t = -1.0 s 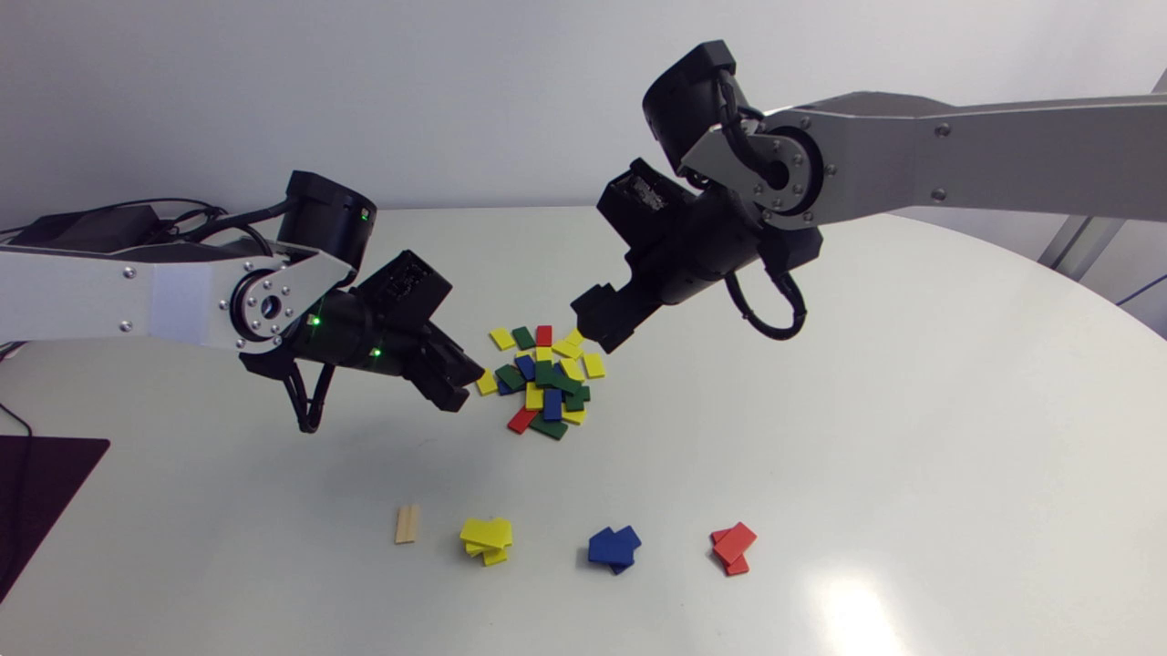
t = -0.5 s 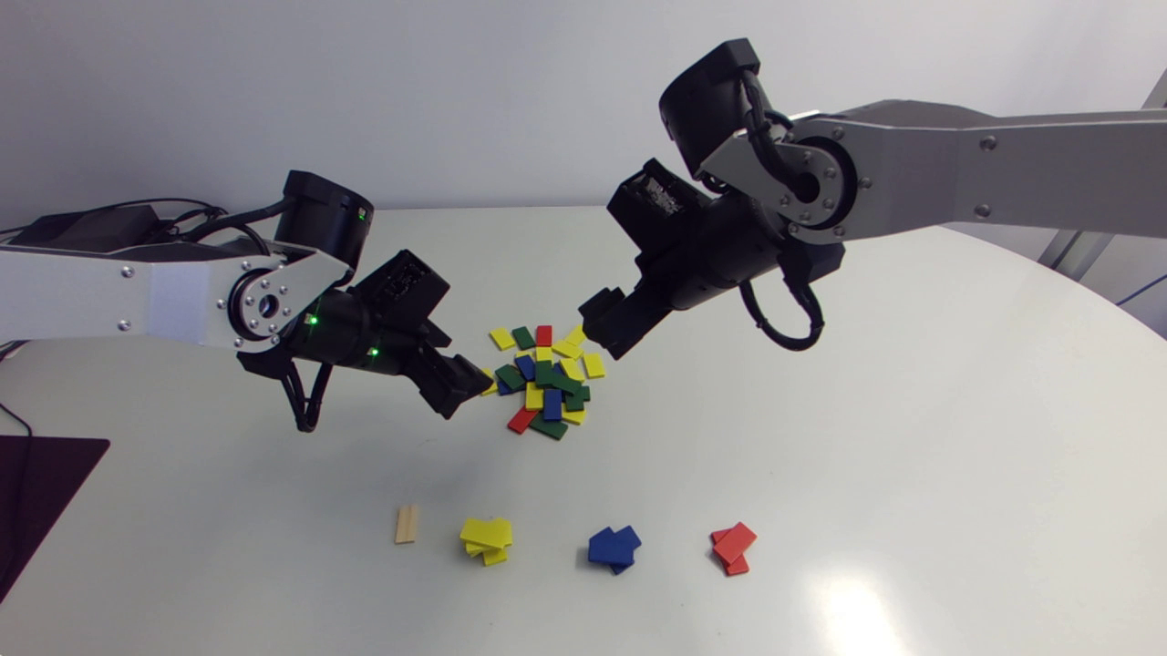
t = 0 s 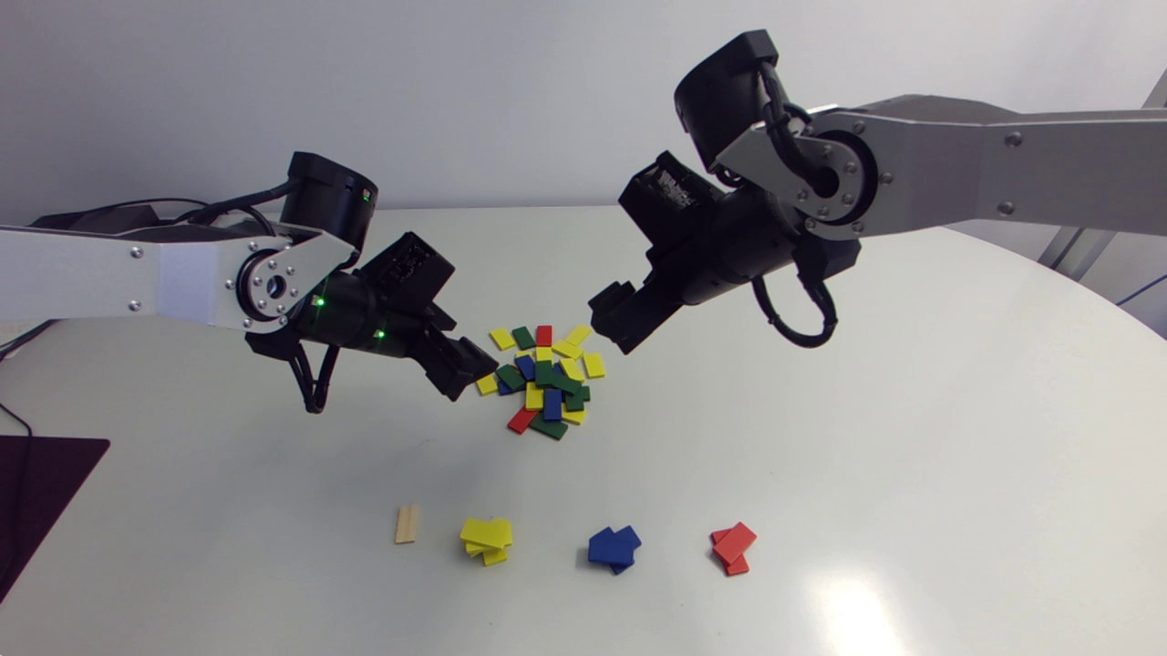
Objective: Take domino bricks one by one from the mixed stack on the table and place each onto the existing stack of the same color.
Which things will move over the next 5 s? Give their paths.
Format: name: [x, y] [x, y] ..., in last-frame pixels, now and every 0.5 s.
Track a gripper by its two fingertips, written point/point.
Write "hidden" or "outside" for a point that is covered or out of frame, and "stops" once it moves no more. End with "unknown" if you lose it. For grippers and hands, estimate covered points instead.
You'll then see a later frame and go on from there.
green domino brick: [545, 374] [545, 374] [545, 374] hidden hidden hidden hidden hidden hidden [543, 348] [483, 368]
robot's left gripper: [454, 331]/[498, 378] [480, 334]/[521, 379] [505, 340]/[548, 381] [523, 345]/[570, 382] [518, 356]/[566, 389] [525, 364]/[564, 391] [539, 368]/[559, 381] [539, 374]/[556, 386] [541, 376]/[555, 386] [524, 362]/[537, 370] [454, 377]/[468, 386]
robot's right gripper: [592, 335]/[650, 289] [619, 310]/[678, 267] [627, 323]/[685, 280] [630, 328]/[688, 285] [629, 327]/[687, 284] [629, 328]/[687, 285] [630, 334]/[688, 292] stops

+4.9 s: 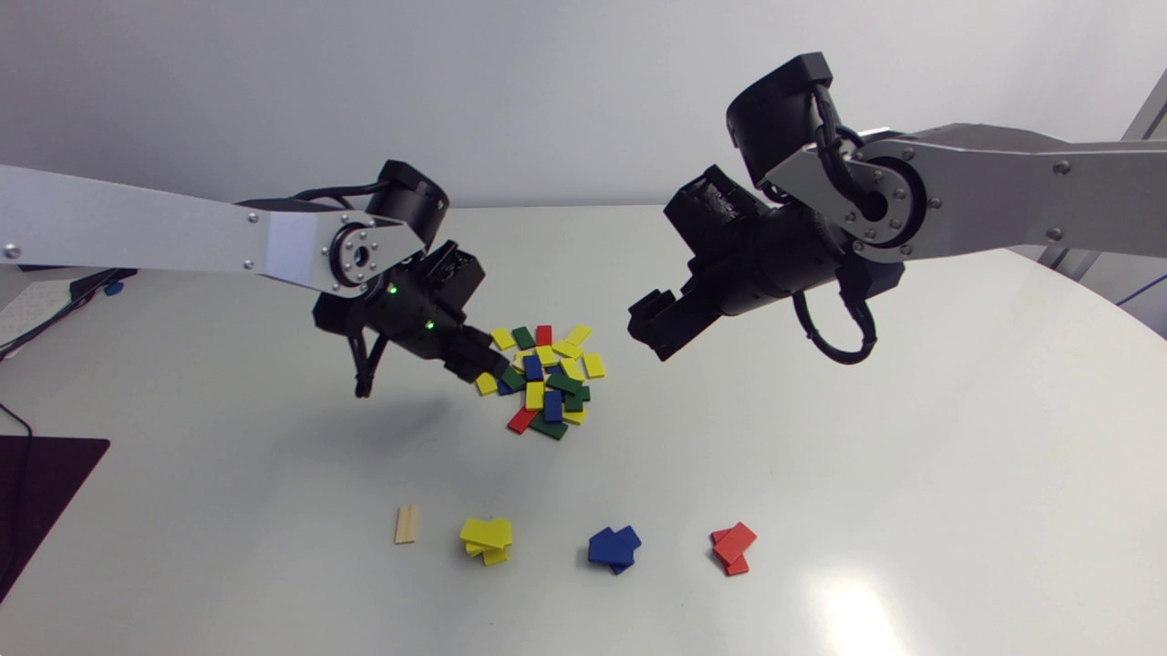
green domino brick: [498, 361] [426, 396] [371, 439] [330, 481] [310, 519] [323, 525] stops
robot's left gripper: [472, 365]/[486, 373] [401, 397]/[416, 406] [359, 438]/[374, 448] [324, 484]/[340, 494] [303, 521]/[319, 532] [311, 513]/[335, 529] [312, 509]/[344, 532] [309, 505]/[348, 533] [304, 519]/[343, 549] [315, 520]/[338, 537] [322, 523]/[337, 535]
robot's right gripper: [628, 340]/[686, 297] [621, 342]/[679, 299] [625, 350]/[683, 306] [615, 355]/[673, 308] [613, 356]/[670, 309] [613, 355]/[671, 308] [615, 356]/[673, 309] [622, 358]/[680, 311] stops

